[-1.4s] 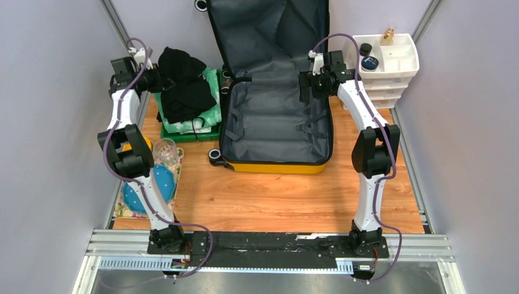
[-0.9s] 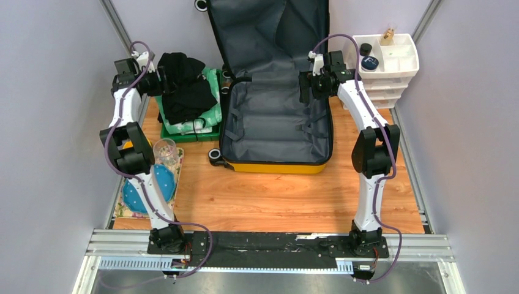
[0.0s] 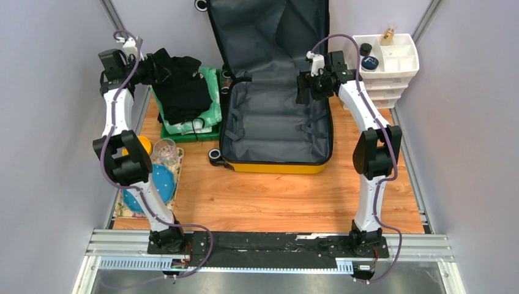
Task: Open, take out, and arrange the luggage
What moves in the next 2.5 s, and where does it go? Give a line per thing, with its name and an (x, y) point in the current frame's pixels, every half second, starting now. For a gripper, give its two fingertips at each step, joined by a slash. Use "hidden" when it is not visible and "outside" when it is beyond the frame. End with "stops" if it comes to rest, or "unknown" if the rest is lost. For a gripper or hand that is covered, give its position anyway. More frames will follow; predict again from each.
robot's left gripper: (160, 72)/(170, 72) (194, 89)/(203, 91) (187, 93)/(197, 95) (172, 86)/(185, 88) (171, 56)/(188, 61) (237, 82)/(250, 91)
robot's right gripper: (298, 102)/(315, 97) (298, 103)/(315, 98) (297, 103)/(314, 98) (296, 103)/(313, 98) (297, 81)/(316, 74) (304, 95)/(323, 91)

